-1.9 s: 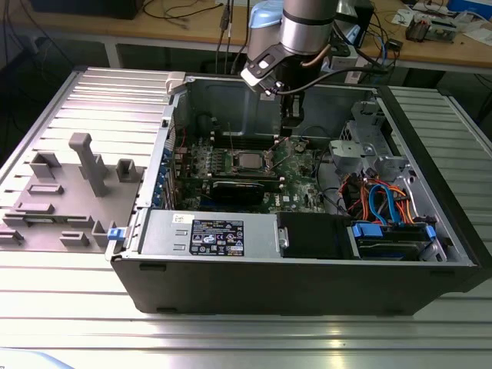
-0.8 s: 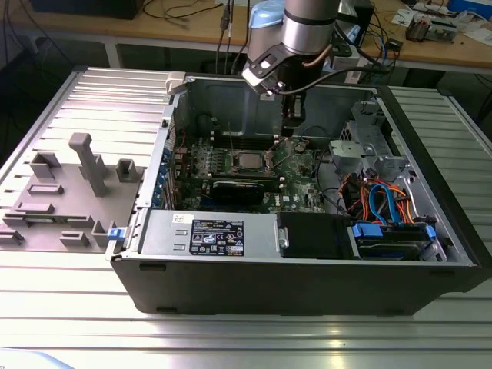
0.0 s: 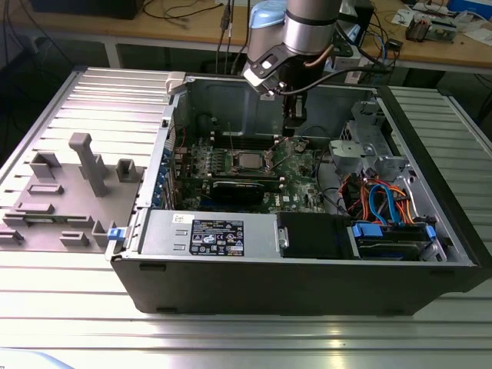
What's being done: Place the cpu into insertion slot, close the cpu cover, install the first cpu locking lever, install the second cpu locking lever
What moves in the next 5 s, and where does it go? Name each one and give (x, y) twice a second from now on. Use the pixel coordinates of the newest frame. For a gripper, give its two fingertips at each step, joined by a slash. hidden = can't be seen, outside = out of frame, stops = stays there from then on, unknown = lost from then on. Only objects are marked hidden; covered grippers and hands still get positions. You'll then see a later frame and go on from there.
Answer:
gripper: (275, 134)/(275, 134) (276, 134)/(276, 134) (279, 134)/(279, 134) (281, 135)/(281, 134) (282, 135)/(282, 135) (283, 136)/(283, 136) (286, 140)/(286, 139) (283, 146)/(283, 146) stops

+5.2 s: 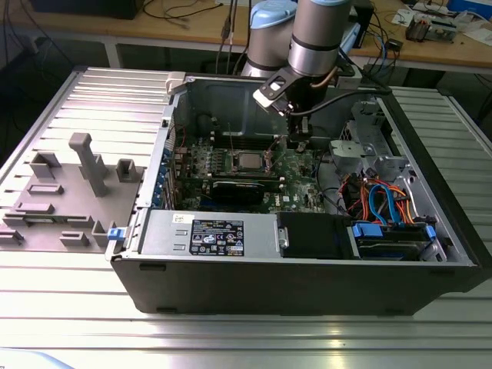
metal CPU socket cover: (275, 151) (273, 150) (271, 149) (270, 149) (270, 149) (268, 149) (267, 149) (267, 149) (266, 149) (264, 150) (259, 154)
gripper: (279, 146)/(279, 146) (275, 146)/(275, 146) (272, 146)/(272, 146) (271, 146)/(271, 146) (271, 146)/(271, 146) (270, 146)/(270, 146) (267, 147)/(267, 147) stops

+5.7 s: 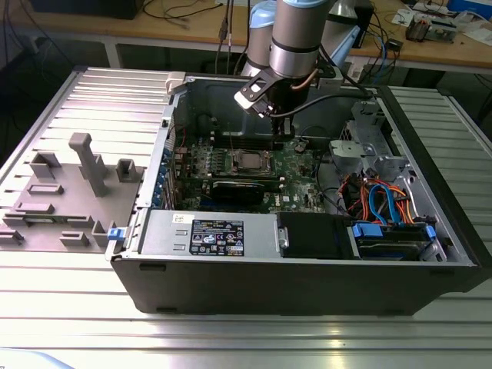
gripper: (265, 148)/(265, 148) (265, 148)/(265, 148) (262, 148)/(262, 148) (262, 148)/(262, 148) (261, 148)/(261, 148) (256, 150)/(256, 150) (246, 152)/(246, 152) (237, 154)/(237, 154) (231, 156)/(231, 156) (238, 158)/(238, 158) (242, 158)/(242, 158)

